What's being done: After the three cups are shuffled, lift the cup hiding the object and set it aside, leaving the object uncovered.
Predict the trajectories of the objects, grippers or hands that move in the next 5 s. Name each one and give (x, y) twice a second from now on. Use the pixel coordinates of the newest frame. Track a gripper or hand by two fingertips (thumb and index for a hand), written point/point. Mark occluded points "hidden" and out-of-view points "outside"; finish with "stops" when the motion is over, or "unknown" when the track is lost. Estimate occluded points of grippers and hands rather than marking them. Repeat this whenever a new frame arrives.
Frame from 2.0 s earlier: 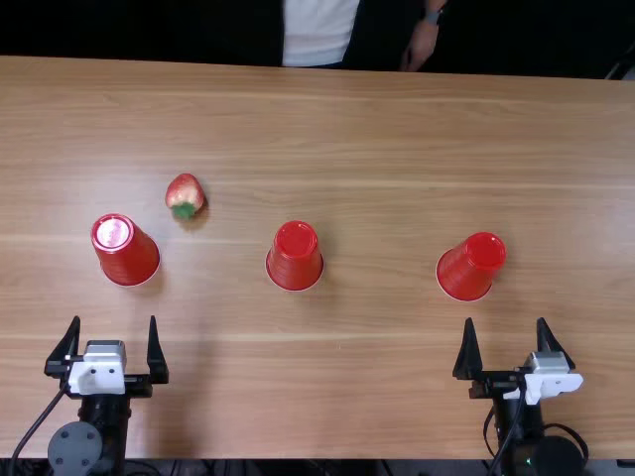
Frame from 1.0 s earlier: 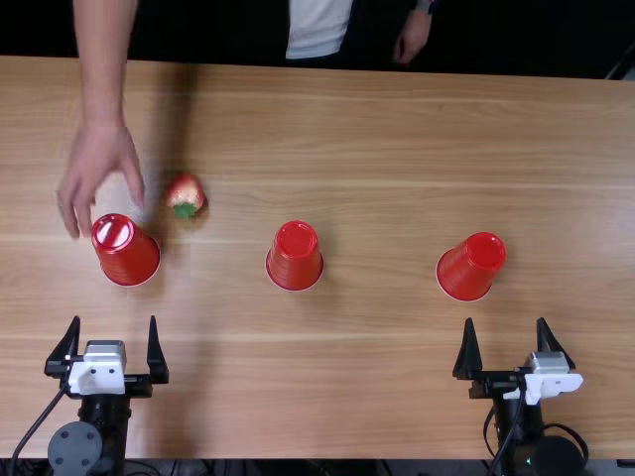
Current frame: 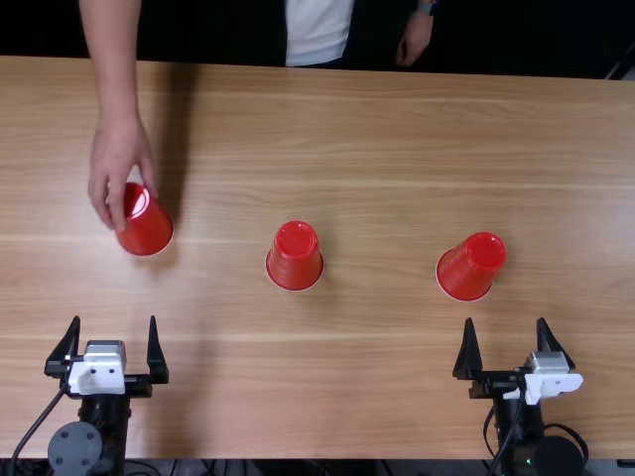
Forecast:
red plastic cup: (143, 220) (134, 234) (125, 248) (133, 257) (260, 301) (308, 259) (308, 258) (308, 258) (238, 297) (151, 244) (152, 252)
red plastic cup: (295, 256) (295, 256) (295, 256) (288, 253) (199, 214) (145, 244) (152, 249) (152, 249) (249, 186) (306, 264) (311, 270)
hand on the left: (155, 195)/(121, 229) (139, 186)/(118, 221) (123, 178)/(114, 212) (136, 187)/(125, 230) (248, 223)/(258, 277) (291, 182)/(302, 219) (240, 137)/(246, 168) (163, 179)/(155, 223) (246, 127)/(253, 164) (322, 204)/(316, 241) (296, 111)/(306, 145)
hand on the right: (399, 62)/(406, 66) (368, 107)/(372, 126) (336, 152)/(337, 186) (288, 191)/(285, 228) (216, 151)/(203, 184) (167, 161)/(146, 198) (251, 136)/(253, 167) (304, 187)/(302, 226) (236, 219)/(234, 271) (142, 158)/(138, 216) (173, 115)/(158, 161)

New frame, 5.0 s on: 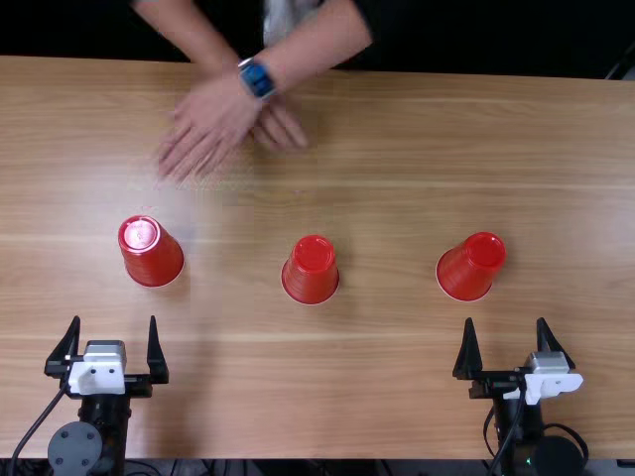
hand on the left: (296, 111)/(306, 145) (124, 39)/(118, 50) (209, 56)/(200, 59) (247, 53)/(240, 57) (240, 59)/(239, 67) (233, 47)/(226, 54) (232, 46)/(222, 51) (232, 53)/(222, 58) (233, 56)/(223, 61) stops
hand on the right: (173, 115)/(158, 161) (377, 32)/(386, 37) (429, 59)/(423, 62) (463, 59)/(460, 63) (442, 60)/(438, 66) (432, 59)/(433, 64) (432, 58)/(436, 63) (433, 59)/(437, 64) (433, 61)/(437, 66) (432, 64)/(436, 69) (432, 66)/(435, 71)
robot's left gripper: (82, 316)/(153, 317) (82, 316)/(153, 317) (82, 316)/(153, 317) (82, 316)/(153, 317) (82, 316)/(153, 316) (74, 313)/(148, 313) (52, 303)/(131, 300) (33, 288)/(119, 285) (49, 263)/(130, 262) (64, 240)/(140, 241) (83, 223)/(152, 224)
robot's right gripper: (470, 318)/(539, 316) (470, 318)/(539, 316) (470, 318)/(539, 316) (470, 318)/(539, 316) (470, 318)/(539, 316) (492, 316)/(569, 317) (511, 298)/(594, 300) (511, 266)/(593, 266) (488, 273)/(561, 270) (479, 268)/(549, 266) (479, 267)/(549, 265)

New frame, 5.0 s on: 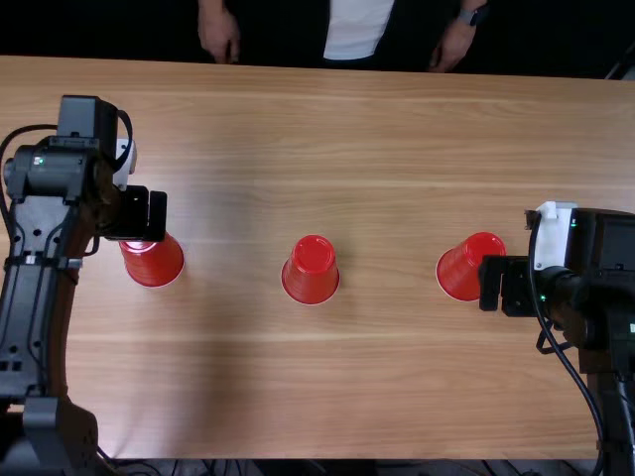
red plastic cup: (152, 252) (152, 252) (152, 252) (151, 252) (151, 253) (141, 245) (62, 251) (30, 280) (37, 296) stops
robot's left gripper: (83, 223)/(152, 224) (95, 224)/(160, 222) (104, 232)/(167, 230) (112, 236)/(167, 232) (119, 237)/(159, 233) (104, 231)/(148, 226) (14, 246)/(61, 230) outside/(25, 254) outside/(34, 267) outside/(40, 264) outside/(24, 250)

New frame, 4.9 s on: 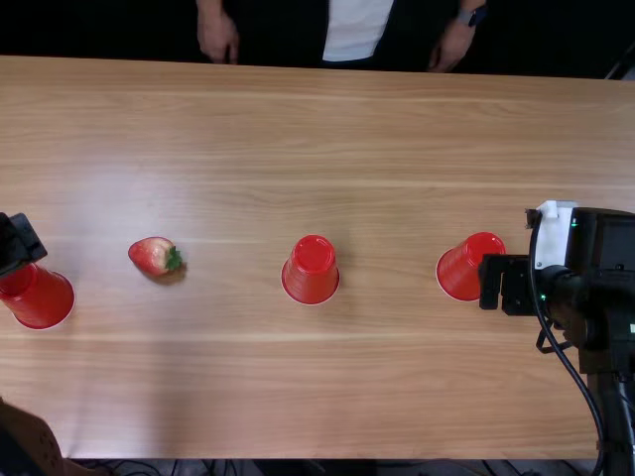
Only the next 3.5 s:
hand on the left: (234, 62)/(222, 63) (233, 62)/(220, 63) (149, 94)/(140, 97) (60, 128)/(53, 132) outside outside outside outside
hand on the right: (431, 66)/(435, 71) (429, 66)/(433, 71) (422, 56)/(427, 62) (414, 45)/(420, 51) (395, 43)/(398, 49) (375, 41)/(376, 48) (367, 38)/(368, 46) (365, 42)/(367, 50)
robot's left gripper: outside/(29, 254) outside/(72, 264) (31, 325)/(107, 303) (44, 353)/(117, 334) (54, 344)/(125, 331) (58, 318)/(127, 308) (86, 316)/(151, 314) (88, 315)/(153, 314)
robot's right gripper: (479, 266)/(550, 264) (486, 274)/(559, 272) (471, 321)/(543, 314) (475, 329)/(549, 325) (479, 336)/(554, 332) (500, 321)/(579, 322) (478, 313)/(549, 314) (473, 315)/(541, 316)

